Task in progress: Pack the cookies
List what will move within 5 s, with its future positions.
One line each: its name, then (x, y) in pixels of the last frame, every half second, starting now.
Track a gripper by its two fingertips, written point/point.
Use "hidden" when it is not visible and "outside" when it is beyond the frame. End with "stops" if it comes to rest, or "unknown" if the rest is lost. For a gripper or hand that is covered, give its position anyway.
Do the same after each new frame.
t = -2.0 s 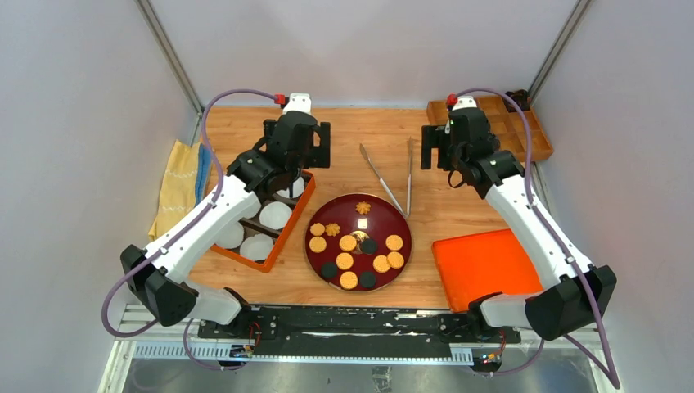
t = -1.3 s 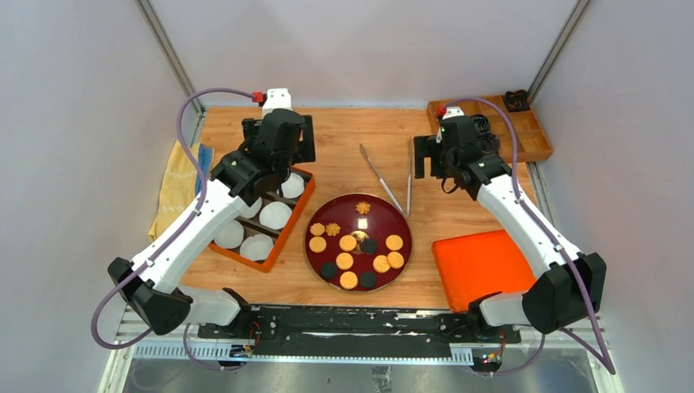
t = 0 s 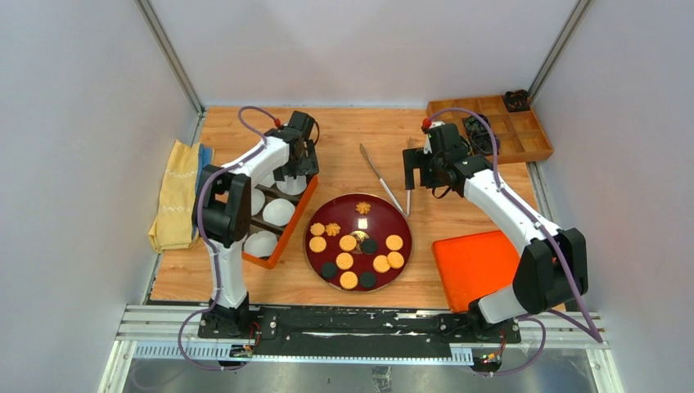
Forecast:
orange box with white paper cups: (267, 210) (288, 183) stops
metal tongs: (395, 178) (395, 178) (395, 178) (395, 178) (391, 171) (392, 170) (399, 155) (405, 157) (410, 177) (404, 208) (389, 242)
robot's left gripper: (285, 180)/(310, 175) (304, 154)/(327, 148) (296, 156)/(324, 149) (295, 166)/(325, 162) (293, 175)/(322, 171) (287, 173)/(317, 168) (288, 172)/(318, 168) (289, 167)/(320, 162) (286, 174)/(318, 170) (293, 194)/(325, 195) (310, 182)/(339, 187)
robot's right gripper: (407, 182)/(437, 179) (403, 184)/(433, 180) (394, 199)/(422, 195) (384, 191)/(410, 188) (381, 181)/(406, 177) (387, 180)/(405, 177) (394, 165)/(411, 162) (401, 167)/(417, 163) (406, 184)/(421, 179) (401, 215)/(415, 208) (386, 248)/(397, 240)

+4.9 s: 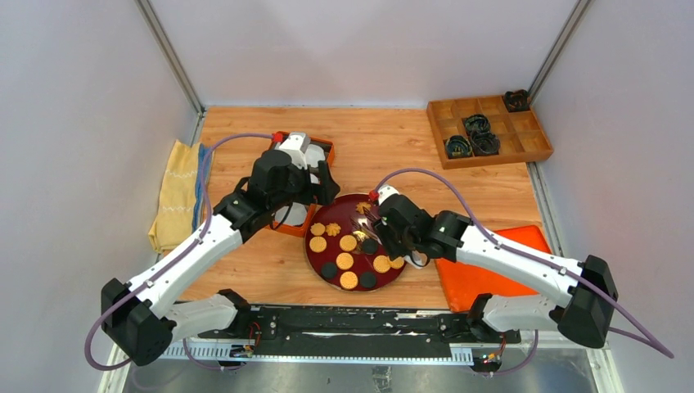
metal tongs: (390, 241) (385, 249) (388, 259) (390, 260) (390, 259) (387, 262) (384, 265) (377, 258) (358, 242) (322, 228) (311, 225)
round golden cookie: (348, 243) (353, 241) (362, 236) (366, 234) (367, 233) (366, 233) (363, 234) hidden (326, 215) (299, 210) (289, 210)
robot's left gripper: (310, 182)/(339, 187) (314, 185)/(342, 191) (313, 187)/(341, 193) (312, 187)/(340, 193) (311, 188)/(338, 194) (309, 190)/(337, 196) (309, 190)/(337, 195) (308, 190)/(336, 196) (282, 176)/(315, 177) (251, 166)/(286, 161) (248, 169)/(283, 164)
robot's right gripper: (386, 248)/(397, 240) (374, 266)/(384, 257) (384, 270)/(396, 262) (391, 265)/(402, 258) (391, 266)/(407, 256) (385, 271)/(401, 261) (384, 272)/(398, 263) (379, 270)/(392, 262) (358, 252)/(370, 243) (315, 232)/(326, 223) (313, 234)/(323, 224)

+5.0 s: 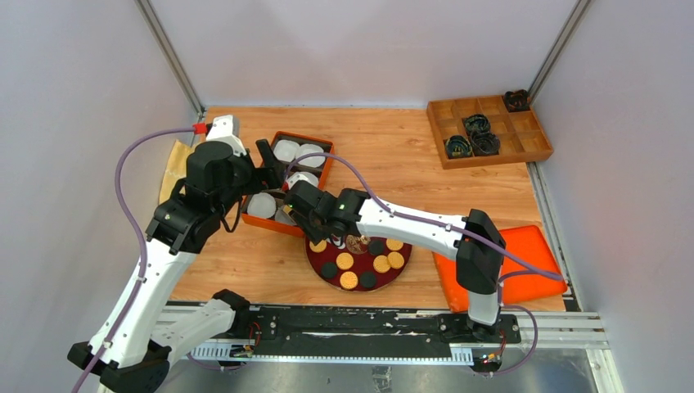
metal tongs: (311, 225) (313, 224) (356, 219) (387, 255) (396, 278) (389, 277) (377, 263) (377, 262) (388, 274) stops
round black cookie: (375, 248) (375, 248) (375, 248) (375, 248) (374, 248) (370, 247) (360, 239) (356, 239) (359, 244) stops
robot's left gripper: (248, 169)/(283, 164) (249, 169)/(284, 164) (257, 169)/(291, 165) (274, 175)/(306, 173) (279, 178)/(310, 175) (282, 181)/(312, 178) (268, 166)/(301, 162) (270, 170)/(302, 166) (276, 176)/(307, 172) stops
robot's right gripper: (313, 234)/(323, 224) (312, 234)/(325, 222) (351, 226)/(365, 217) (395, 265)/(409, 258) (393, 283)/(407, 277) (387, 284)/(400, 278) (367, 262)/(379, 255) (380, 276)/(391, 269) (389, 291)/(402, 283) (398, 286)/(412, 278) (388, 288)/(404, 279)

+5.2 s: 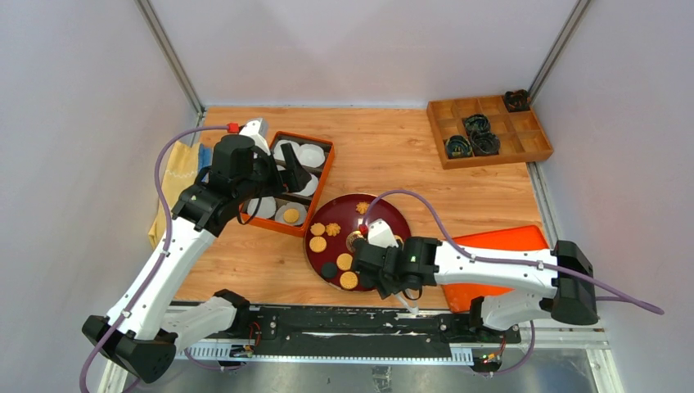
metal tongs: (383, 276) (378, 274) (375, 272) (368, 266) (353, 247) (317, 222) (290, 215) (287, 214) (289, 211) (315, 210) (364, 240)
round black cookie: (359, 245) hidden hidden hidden (333, 229) (295, 205) (269, 204) (266, 207) stops
robot's left gripper: (279, 179)/(310, 175) (279, 181)/(310, 177) (279, 181)/(310, 177) (279, 181)/(309, 177) (273, 176)/(303, 172) (243, 160)/(275, 150) (232, 161)/(265, 151) (230, 162)/(264, 151) (230, 159)/(264, 148) (237, 158)/(270, 149) (246, 164)/(278, 155)
robot's right gripper: (384, 285)/(401, 276) (377, 284)/(391, 275) (379, 283)/(391, 276) (367, 279)/(379, 272) (352, 253)/(364, 246) (317, 225)/(328, 217) (290, 224)/(300, 216) (288, 225)/(297, 217) (286, 222)/(298, 211) (313, 210)/(324, 201) (373, 253)/(385, 245)

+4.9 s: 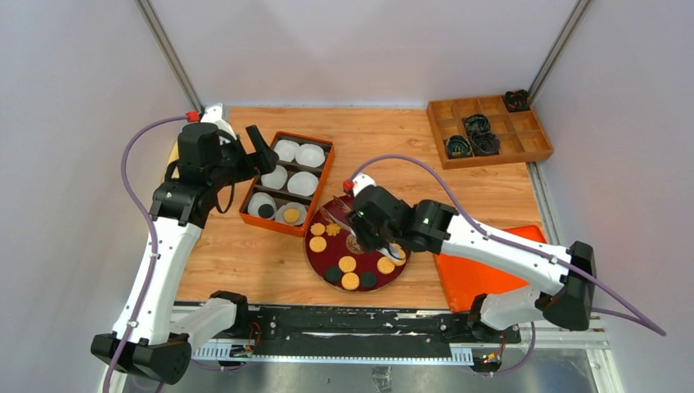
metal tongs: (362, 229) (369, 270) (355, 269) (346, 264) (343, 235) (332, 199) (323, 194) (322, 194) (331, 197) (369, 229) (395, 276)
round golden cookie: (318, 244) (318, 244) (316, 244) (318, 243) (315, 211) (308, 178) (301, 178) (301, 180) (301, 186) stops
robot's right gripper: (359, 240)/(371, 231) (368, 279)/(379, 269) (350, 278)/(362, 267) (347, 274)/(357, 264) (344, 243)/(355, 234) (329, 204)/(340, 196) (322, 202)/(332, 194) (322, 202)/(334, 192) (330, 202)/(342, 193) (367, 247)/(379, 237) (396, 286)/(407, 276)

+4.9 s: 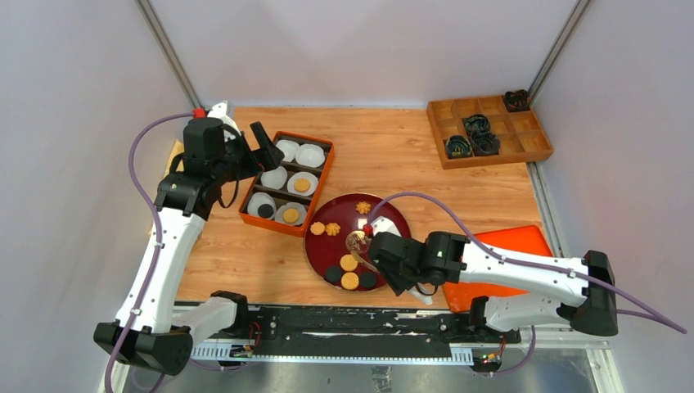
metal tongs: (390, 271) (405, 288) (397, 291) (381, 285) (380, 287) (380, 290) (375, 285) (356, 247) (314, 204) (297, 185) (294, 183)
round golden cookie: (348, 263) (354, 261) (354, 261) hidden hidden hidden hidden (332, 230) (293, 190) (275, 173) (273, 172)
robot's left gripper: (252, 163)/(282, 153) (252, 163)/(282, 154) (252, 166)/(282, 156) (250, 166)/(281, 156) (251, 166)/(281, 156) (251, 166)/(282, 156) (252, 166)/(282, 156) (249, 160)/(279, 150) (235, 154)/(268, 142) (219, 149)/(254, 137) (218, 151)/(254, 140)
robot's right gripper: (392, 283)/(404, 273) (405, 296)/(416, 285) (397, 299)/(409, 285) (381, 290)/(393, 278) (380, 294)/(394, 282) (382, 298)/(394, 288) (373, 291)/(385, 282) (354, 254)/(366, 245) (307, 203)/(317, 195) (296, 191)/(306, 184) (294, 193)/(304, 186)

